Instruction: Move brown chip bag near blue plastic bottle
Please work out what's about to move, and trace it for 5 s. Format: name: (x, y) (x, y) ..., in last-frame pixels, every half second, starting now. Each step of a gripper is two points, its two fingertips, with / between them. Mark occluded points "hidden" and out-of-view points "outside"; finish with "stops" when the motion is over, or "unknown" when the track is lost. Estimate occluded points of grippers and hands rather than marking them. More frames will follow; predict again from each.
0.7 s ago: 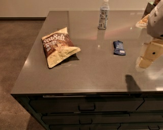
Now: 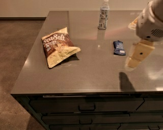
brown chip bag: (59, 47) (59, 47) (59, 47) (59, 47) (59, 47) (59, 47) (59, 46) (60, 44) (63, 38) (68, 31) (78, 26)
robot gripper: (128, 69)/(129, 27) (106, 69)/(112, 29) (87, 70)/(96, 31) (71, 67)/(80, 32) (63, 65)/(72, 34) (60, 64)/(67, 39) (62, 59)/(64, 49) (62, 51)/(64, 45) (65, 41)/(67, 37) (72, 30)/(73, 27) (82, 24)/(84, 21)

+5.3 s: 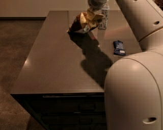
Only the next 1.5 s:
brown chip bag: (85, 24) (90, 25) (91, 29) (91, 30)
robot gripper: (89, 21)/(91, 18) (95, 22)/(97, 19) (96, 24)/(100, 18) (92, 29)/(101, 15)

